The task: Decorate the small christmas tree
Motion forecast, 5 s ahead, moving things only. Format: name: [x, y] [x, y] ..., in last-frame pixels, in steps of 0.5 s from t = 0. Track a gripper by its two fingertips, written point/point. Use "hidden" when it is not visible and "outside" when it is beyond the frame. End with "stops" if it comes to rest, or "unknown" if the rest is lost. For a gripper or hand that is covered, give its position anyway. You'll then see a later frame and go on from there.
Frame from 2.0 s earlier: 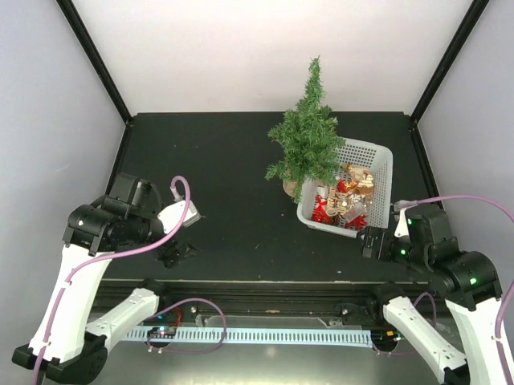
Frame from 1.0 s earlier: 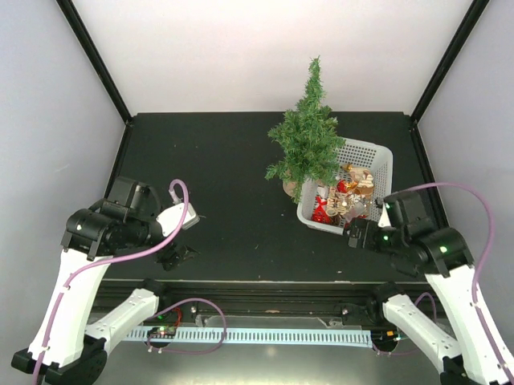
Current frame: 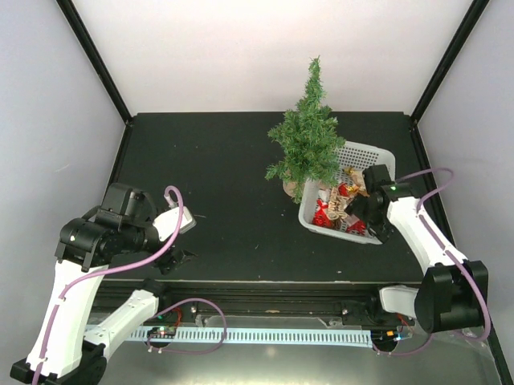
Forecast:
small green christmas tree: [306, 140] [306, 140] [306, 140] [306, 140] [306, 140] [306, 140] [307, 141] [293, 154] [264, 181] [258, 201] [254, 210]
white perforated ornament basket: [348, 192] [358, 198] [365, 202] stops
white bulb string lights with battery box: [350, 211] [359, 216] [365, 219] stops
robot's left gripper: [180, 228]/[195, 257] [180, 228]/[195, 256] [188, 200]/[204, 227] [257, 73]/[271, 107] [295, 58]/[307, 85] [317, 64]/[322, 85] [322, 75]/[322, 75] [309, 82]/[309, 82] [279, 96]/[279, 96] [259, 146]/[259, 146] [257, 151]/[257, 151]
robot's right gripper: [353, 214]/[378, 235] [381, 219]/[403, 243] [359, 198]/[382, 218] [345, 204]/[369, 222] [351, 217]/[373, 238] [355, 227]/[377, 250] [354, 233]/[376, 256] [352, 239]/[374, 261] [348, 242]/[369, 263] stops

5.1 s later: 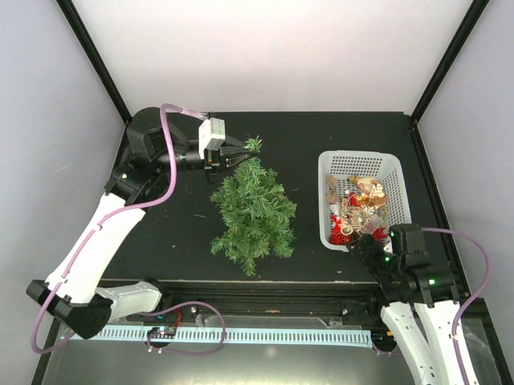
robot's left gripper: [257, 150]/[257, 150] [249, 141]/[252, 158] [223, 139]/[236, 171] [193, 156]/[215, 184] [174, 163]/[199, 194] [174, 165]/[198, 196] [174, 166]/[199, 198] [176, 167]/[200, 199] [177, 168]/[200, 200] [178, 170]/[202, 201] [180, 171]/[203, 203]
robot's right gripper: [348, 245]/[368, 267] [354, 234]/[378, 254] [354, 210]/[377, 223] [345, 192]/[362, 199] [346, 194]/[356, 198] [348, 197]/[353, 200] [347, 201]/[354, 204] [347, 204]/[353, 207] [349, 209]/[352, 210] [353, 204]/[361, 208] [359, 198]/[372, 204]

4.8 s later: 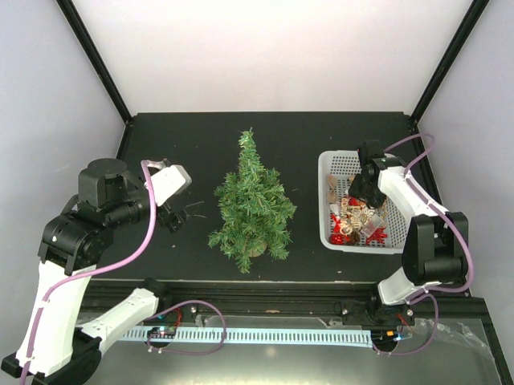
white bulb string lights with battery box: [365, 219] [365, 219] [368, 218] [372, 213] [376, 201] [378, 191] [361, 195] [350, 204] [346, 213] stops
robot's left gripper: [179, 170]/[202, 202] [180, 172]/[203, 203] [181, 168]/[204, 200] [173, 143]/[196, 188] [207, 139]/[220, 186] [234, 119]/[237, 176] [284, 134]/[279, 184] [327, 145]/[323, 175] [351, 165]/[342, 191] [360, 176]/[350, 200] [361, 188]/[360, 192]
robot's right gripper: [357, 196]/[370, 202] [361, 205]/[372, 211] [365, 203]/[365, 203] [387, 176]/[387, 176] [404, 151]/[404, 151] [395, 142]/[395, 142] [379, 157]/[379, 157] [374, 175]/[374, 175] [371, 183]/[371, 183] stops

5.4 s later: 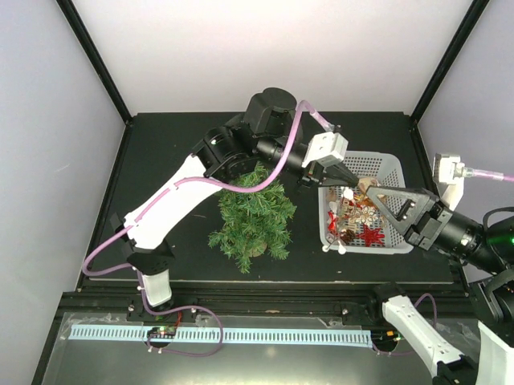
white bulb string lights with battery box: [344, 216] [348, 206] [351, 190] [356, 180] [372, 190] [369, 195] [360, 194] [350, 189] [332, 184] [322, 179] [313, 168]
robot's left gripper: [356, 183]/[356, 183] [332, 152]/[332, 152] [340, 151]/[340, 151] [367, 123]/[367, 123] [373, 133]/[373, 133] [358, 183]/[358, 183] [360, 187]/[360, 187] [338, 166]/[338, 166] [330, 141]/[330, 141] [322, 126]/[322, 126] [307, 100]/[307, 100]
robot's right gripper: [368, 189]/[368, 189] [372, 196]/[372, 196] [393, 188]/[393, 188] [368, 198]/[368, 198] [402, 195]/[402, 195] [408, 177]/[408, 177] [395, 165]/[395, 165] [372, 164]/[374, 164] [362, 183]/[374, 179] [361, 215]/[378, 212] [345, 232]/[364, 231]

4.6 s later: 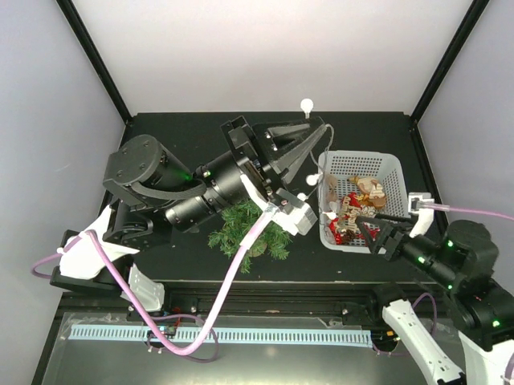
white bulb string lights with battery box: [321, 178] [313, 167] [319, 162] [326, 160] [328, 159] [326, 161] [309, 161] [274, 149] [265, 147] [280, 150] [386, 164]
robot's left gripper: [321, 123]/[321, 123] [307, 99]/[307, 99] [318, 90]/[318, 90] [329, 83]/[329, 83] [330, 82]/[330, 82] [331, 84]/[331, 84] [267, 73]/[267, 73] [184, 57]/[184, 57] [159, 62]/[159, 62] [101, 121]/[111, 129] [176, 233]/[192, 248]
robot's right gripper: [357, 218]/[375, 216] [344, 234]/[363, 232] [348, 214]/[369, 210] [338, 236]/[358, 227] [322, 231]/[339, 221] [321, 215]/[323, 214] [355, 186]/[355, 186] [348, 176]/[348, 176] [357, 149]/[357, 149] [390, 111]/[390, 111] [374, 94]/[374, 94]

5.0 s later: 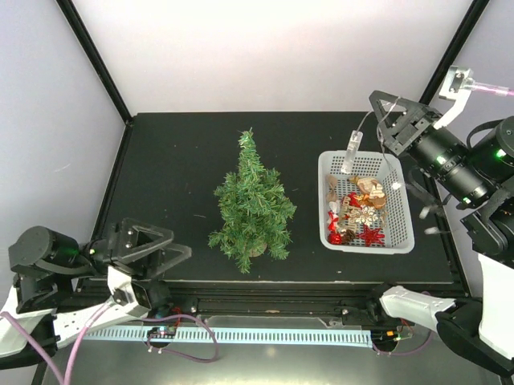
small green christmas tree: [252, 209] [252, 209] [252, 209] [252, 209] [252, 209] [251, 205] [256, 211] [260, 216] [259, 216] [257, 212] [255, 203]
white bulb string lights with battery box: [386, 164] [369, 173] [389, 175] [415, 179] [426, 190] [433, 196] [430, 194] [426, 192] [423, 192] [423, 194] [424, 197]
robot's left gripper: [176, 233]/[192, 249] [188, 155]/[209, 203] [259, 182]/[255, 231] [313, 194]/[305, 235] [338, 238]/[325, 267] [352, 255]/[341, 279] [359, 294]/[339, 319] [369, 278]/[358, 307] [373, 277]/[365, 302] [369, 300]/[359, 316] [372, 308]/[358, 324]
robot's right gripper: [374, 94]/[374, 94] [400, 97]/[400, 97] [420, 90]/[420, 90] [473, 71]/[473, 71] [507, 62]/[507, 62] outside [504, 60]/[504, 60] [499, 63]/[499, 63] [494, 67]/[494, 67] [491, 74]/[491, 74] [488, 74]/[488, 74]

